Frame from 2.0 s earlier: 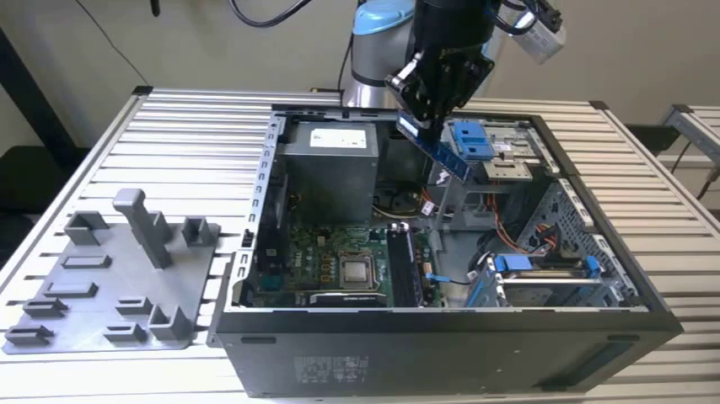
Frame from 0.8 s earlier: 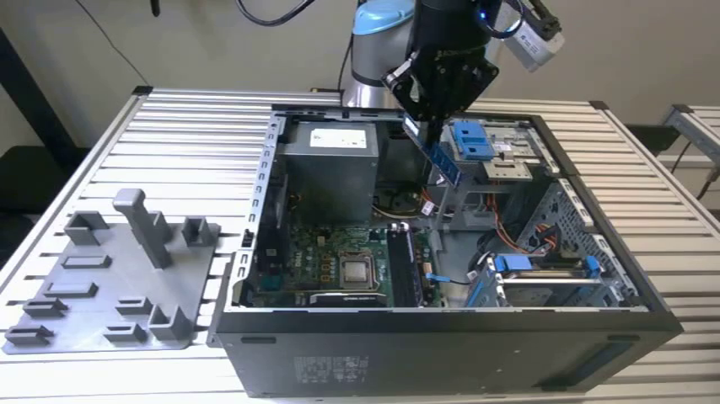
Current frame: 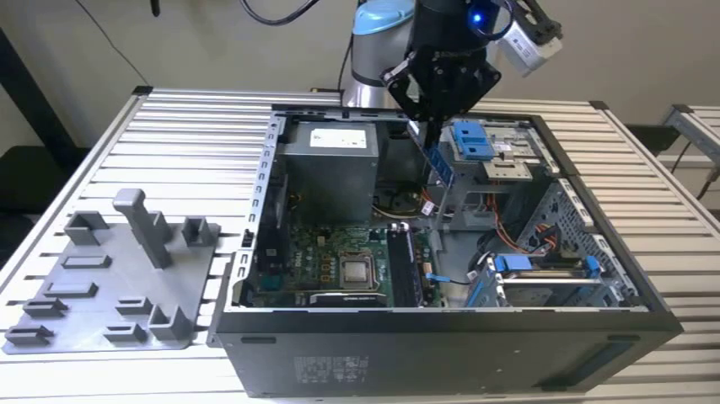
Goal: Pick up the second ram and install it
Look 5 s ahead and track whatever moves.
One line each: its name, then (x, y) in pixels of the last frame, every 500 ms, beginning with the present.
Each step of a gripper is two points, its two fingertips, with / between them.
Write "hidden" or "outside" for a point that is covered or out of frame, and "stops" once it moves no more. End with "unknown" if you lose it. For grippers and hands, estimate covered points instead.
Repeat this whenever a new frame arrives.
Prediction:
RAM stick: (431, 150) (431, 152) (431, 153) (431, 155) (430, 156) (430, 158) (431, 165) (432, 169) (433, 172) stops
gripper: (428, 142)/(425, 142) (428, 143)/(425, 143) (428, 144)/(425, 144) (428, 145)/(425, 145) (428, 146)/(425, 146) (428, 148)/(425, 148) (430, 154)/(426, 154) (432, 160)/(429, 160) stops

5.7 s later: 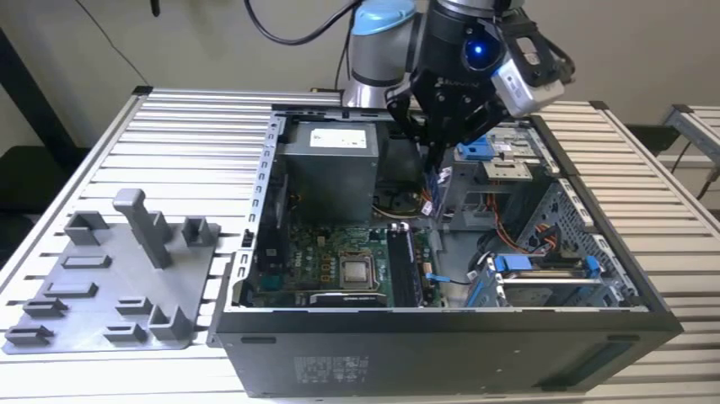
RAM stick: (432, 178) (432, 180) (431, 182) (431, 184) (431, 185) (431, 187) (430, 189) (430, 191) stops
gripper: (431, 167)/(428, 166) (431, 168)/(427, 168) (430, 169)/(427, 169) (430, 170)/(427, 170) (430, 171)/(427, 171) (429, 173)/(426, 173) (429, 175)/(426, 175) (428, 177)/(425, 177) stops

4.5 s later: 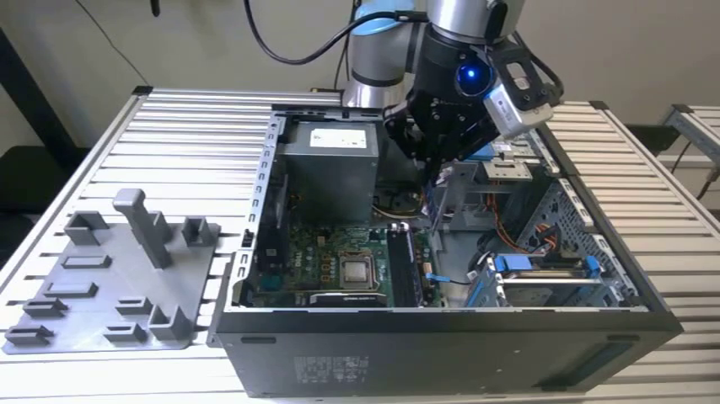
RAM stick: (430, 194) (429, 196) (429, 197) (428, 199) (428, 201) (427, 202) (426, 204) (426, 206) (425, 209) (424, 213) (422, 219)
gripper: (427, 180)/(424, 180) (427, 182)/(424, 181) (427, 183)/(424, 183) (426, 185)/(423, 184) (426, 186)/(423, 186) (426, 188)/(422, 188) (425, 190)/(422, 190) (424, 192)/(422, 191) (424, 195)/(421, 194) (422, 199)/(419, 199) (421, 204)/(418, 204)

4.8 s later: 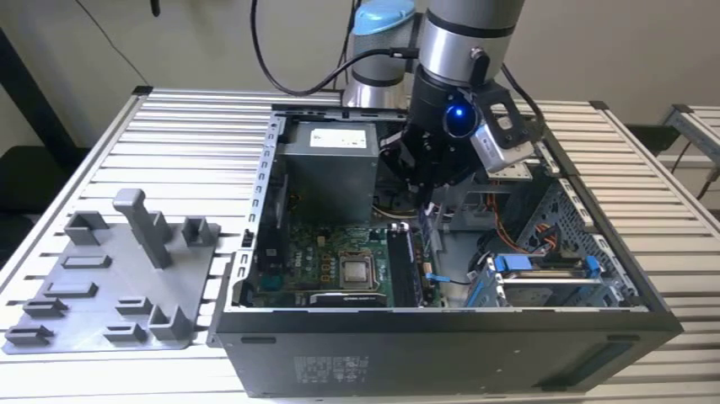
RAM stick: (423, 217) (421, 222) (418, 226) (415, 229) (413, 235) (410, 241) (408, 247) (407, 252) (406, 256) (406, 258) (405, 262)
gripper: (422, 202)/(418, 202) (420, 207)/(417, 207) (420, 210)/(417, 210) (415, 213)/(413, 213) (412, 218)/(409, 218) (411, 223)/(408, 223) (409, 230)/(407, 230) (407, 234)/(404, 234) (407, 238)/(404, 238) (406, 240)/(404, 240) (405, 244)/(403, 244)

